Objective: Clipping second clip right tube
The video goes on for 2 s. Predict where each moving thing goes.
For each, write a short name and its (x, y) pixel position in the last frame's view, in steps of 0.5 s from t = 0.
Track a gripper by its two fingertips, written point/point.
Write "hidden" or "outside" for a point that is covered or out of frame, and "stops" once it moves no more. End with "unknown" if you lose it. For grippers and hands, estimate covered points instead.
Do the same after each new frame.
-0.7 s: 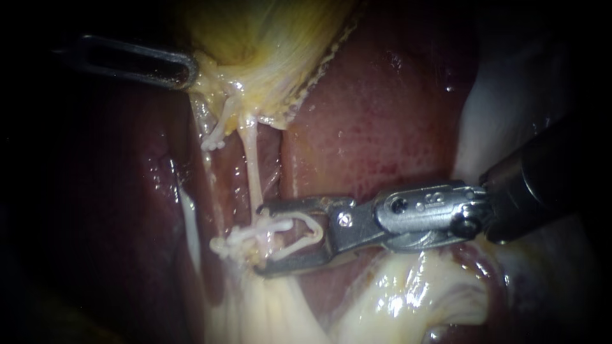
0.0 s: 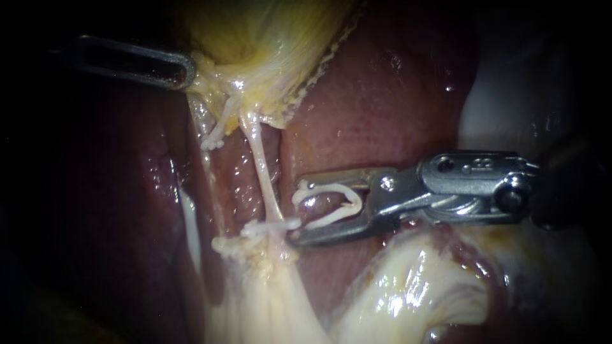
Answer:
white surgical clip: (325, 206) (300, 198) (273, 219) (269, 220) (266, 223)
right gripper: (297, 182)/(288, 240) (275, 179)/(261, 226) (243, 208)/(233, 251) (237, 217)/(229, 246) (231, 223)/(226, 241)

